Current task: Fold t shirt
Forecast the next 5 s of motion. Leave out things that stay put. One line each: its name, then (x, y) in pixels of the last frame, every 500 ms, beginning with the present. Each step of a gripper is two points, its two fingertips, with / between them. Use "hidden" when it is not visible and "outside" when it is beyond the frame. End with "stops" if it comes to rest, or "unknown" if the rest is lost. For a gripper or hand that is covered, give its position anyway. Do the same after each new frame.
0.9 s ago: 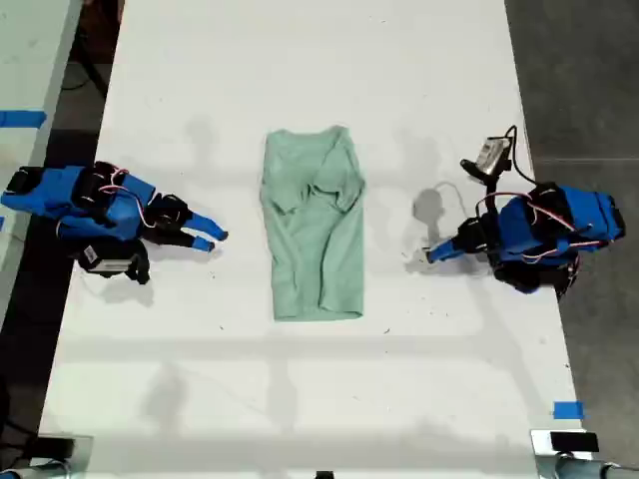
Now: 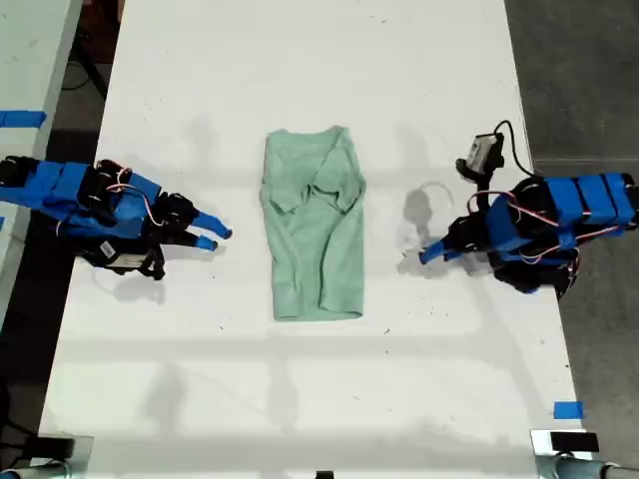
green t-shirt: (313, 224) (313, 224) (313, 224) (313, 224) (313, 224) (313, 222) (313, 209) (313, 189) (313, 174) stops
robot's left gripper: (218, 248)/(224, 242) (242, 278)/(261, 275) (280, 308)/(300, 308) (278, 309)/(298, 310) (282, 313)/(302, 314) (280, 309)/(281, 309) (287, 279)/(288, 279) (293, 185)/(293, 185) (286, 153)/(286, 153) (282, 168)/(303, 164) (267, 129)/(289, 122)
robot's right gripper: (445, 257)/(429, 257) (402, 276)/(376, 279) (379, 299)/(353, 303) (373, 303)/(350, 306) (368, 305)/(348, 307) (362, 303)/(360, 304) (348, 267)/(345, 268) (343, 190)/(340, 191) (345, 159)/(343, 159) (344, 161)/(318, 169) (359, 135)/(328, 140)

